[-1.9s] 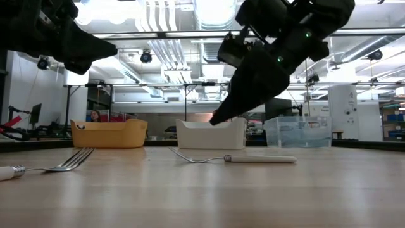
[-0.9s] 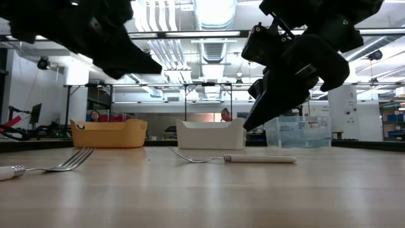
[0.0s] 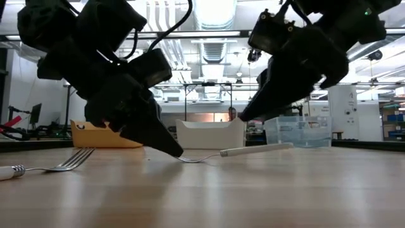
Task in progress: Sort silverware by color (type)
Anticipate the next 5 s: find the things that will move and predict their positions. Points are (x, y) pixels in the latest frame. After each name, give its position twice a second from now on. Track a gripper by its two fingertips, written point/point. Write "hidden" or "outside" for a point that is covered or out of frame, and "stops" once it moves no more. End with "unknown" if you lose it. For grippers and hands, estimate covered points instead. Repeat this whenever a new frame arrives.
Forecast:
white-handled fork: (235, 152) (217, 144) (217, 143) (230, 137) (224, 93) (217, 85) (218, 105) (216, 110) (215, 113) hidden hidden
robot's left gripper: (180, 153)/(180, 153) (175, 158)/(175, 158) (174, 158)/(174, 158) (176, 120)/(176, 120) (151, 53)/(151, 53) (146, 24)/(146, 24) (142, 42)/(142, 42) (140, 52)/(140, 52) (141, 57)/(141, 57) (141, 63)/(141, 63) (123, 102)/(123, 102)
robot's right gripper: (243, 118)/(241, 119) (224, 165)/(224, 161) (223, 161)/(223, 160) (237, 152)/(236, 152) (234, 93)/(235, 94) (218, 86)/(219, 86) (220, 119)/(220, 119) (218, 121)/(218, 121) (218, 121)/(218, 121) (217, 121)/(218, 120) (219, 104)/(221, 104)

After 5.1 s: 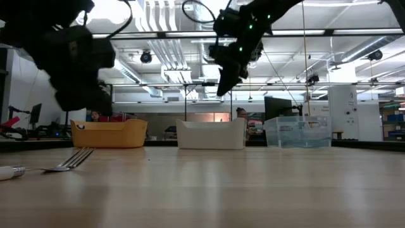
white-handled fork: (27, 168) (27, 168) (27, 168) (30, 164) (34, 165) (35, 168) (35, 168) (37, 161) (43, 145) (106, 126) (155, 145)
robot's left gripper: (110, 114)/(110, 114) (55, 131)/(55, 131) (73, 136)/(71, 134) (86, 152)/(72, 151) (87, 146)/(71, 145) (102, 133)/(88, 135) (109, 148)/(98, 146) (116, 167)/(109, 167) (122, 143)/(122, 143) (141, 72)/(141, 72) (154, 41)/(154, 41)
robot's right gripper: (219, 97)/(220, 97) (219, 66)/(220, 68) (228, 65)/(228, 67) (239, 78)/(236, 80) (244, 97)/(243, 100) (243, 103)/(242, 106) (239, 101)/(238, 103) (239, 100)/(238, 103) (236, 98)/(235, 101) (191, 67)/(193, 72) (159, 73)/(162, 78)

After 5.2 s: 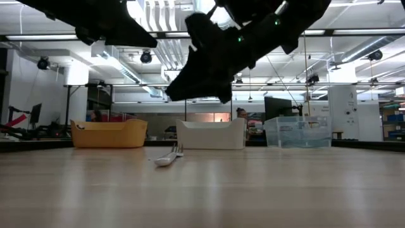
white-handled fork: (169, 156) (169, 156) (169, 156) (163, 157) (156, 157) (159, 157) (166, 156) (184, 156) (205, 147) (252, 146) (261, 151)
robot's left gripper: (155, 43)/(155, 43) (154, 45)/(154, 45) (142, 34)/(142, 34) (122, 10)/(122, 10) (109, 8)/(109, 8) (109, 8)/(109, 8) (109, 8)/(109, 8) (109, 8)/(109, 8) (112, 7)/(112, 7) (114, 7)/(114, 7) (115, 16)/(115, 16)
robot's right gripper: (166, 91)/(170, 96) (176, 143)/(178, 144) (189, 142)/(192, 143) (170, 146)/(175, 146) (165, 150)/(182, 150) (164, 133)/(185, 134) (161, 152)/(183, 153) (178, 169)/(188, 167) (201, 155)/(202, 155) (220, 92)/(220, 92) (219, 94)/(219, 94)

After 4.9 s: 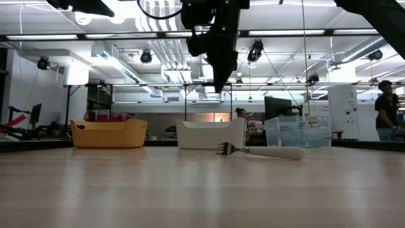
white-handled fork: (261, 151) (261, 151) (261, 151) (261, 151) (261, 151) (243, 122) (221, 103) (211, 110) (212, 118) hidden hidden
robot's left gripper: (114, 14)/(114, 14) (116, 18)/(116, 18) (116, 18)/(116, 18) (116, 18)/(116, 18) (116, 18)/(116, 18) (116, 18)/(116, 18) (116, 18)/(116, 18) (116, 18)/(116, 18) (116, 18)/(116, 18) (107, 31)/(106, 31) (96, 34)/(96, 34)
robot's right gripper: (219, 92)/(219, 92) (231, 103)/(231, 103) (256, 128)/(256, 128) (252, 136)/(256, 137) (252, 159)/(256, 157) (240, 134)/(241, 133) (211, 93)/(212, 92) (213, 112)/(213, 111) (218, 121)/(221, 117) (204, 106)/(208, 103) (237, 67)/(238, 68)

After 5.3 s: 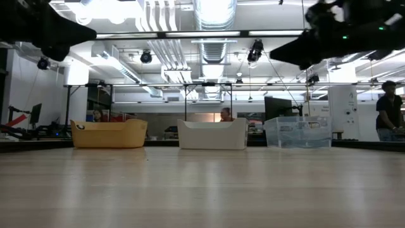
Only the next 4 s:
robot's left gripper: (96, 34)/(96, 34) (95, 43)/(95, 43) (94, 49)/(94, 49) (95, 58)/(95, 58) stops
robot's right gripper: (267, 55)/(267, 57) (301, 53)/(300, 55) (313, 74)/(312, 75) (313, 85)/(311, 86) stops

